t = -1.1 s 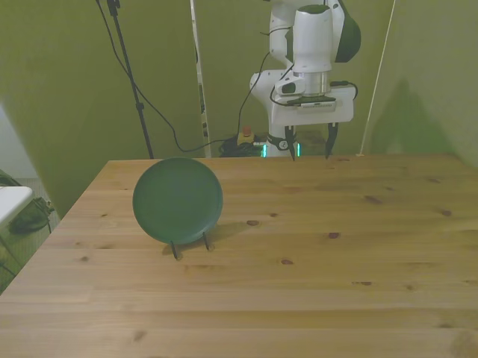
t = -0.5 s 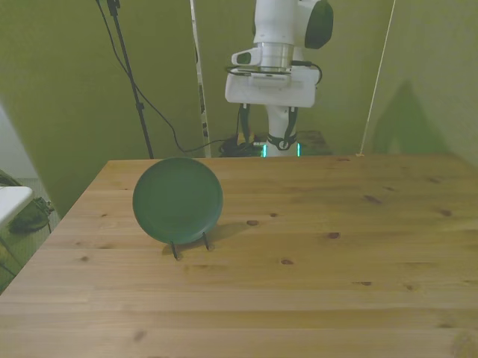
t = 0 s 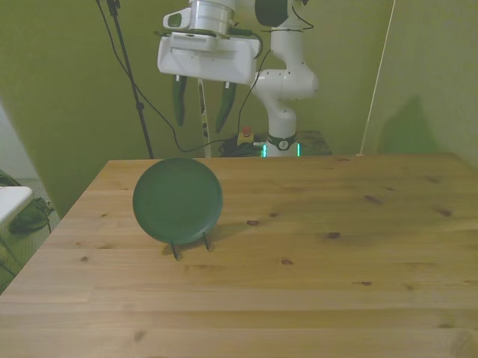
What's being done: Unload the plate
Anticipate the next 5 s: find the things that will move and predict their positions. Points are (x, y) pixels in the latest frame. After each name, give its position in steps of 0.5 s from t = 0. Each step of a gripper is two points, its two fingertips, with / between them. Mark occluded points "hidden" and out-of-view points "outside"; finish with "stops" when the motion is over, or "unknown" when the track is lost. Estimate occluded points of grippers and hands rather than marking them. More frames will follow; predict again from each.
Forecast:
green plate: (178, 201) (178, 201) (178, 201) (178, 201) (178, 201) (178, 201) (178, 201) (179, 201) (181, 203) (203, 197) (208, 189)
black wire plate stand: (181, 225) (181, 225) (181, 225) (181, 225) (181, 225) (181, 225) (182, 225) (183, 226) (184, 227) (216, 227) (220, 230)
gripper: (185, 123)/(220, 130) (170, 126)/(203, 135) (141, 133)/(167, 147) (160, 145)/(187, 158) (168, 144)/(192, 158) (166, 155)/(190, 172) (169, 161)/(193, 178) (174, 163)/(195, 177) (179, 161)/(191, 169) (184, 164)/(185, 165) (188, 153)/(188, 153)

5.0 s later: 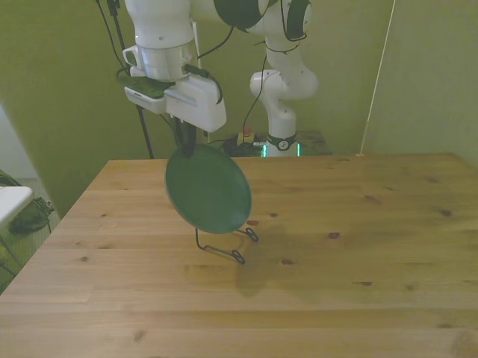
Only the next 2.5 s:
green plate: (208, 189) (308, 195) (357, 248) (340, 272) (327, 280) (321, 286)
gripper: (188, 153)/(188, 153) (263, 163)/(263, 163) (306, 226)/(306, 226) (293, 249)/(293, 249) (285, 254)/(285, 254) (278, 253)/(282, 253)

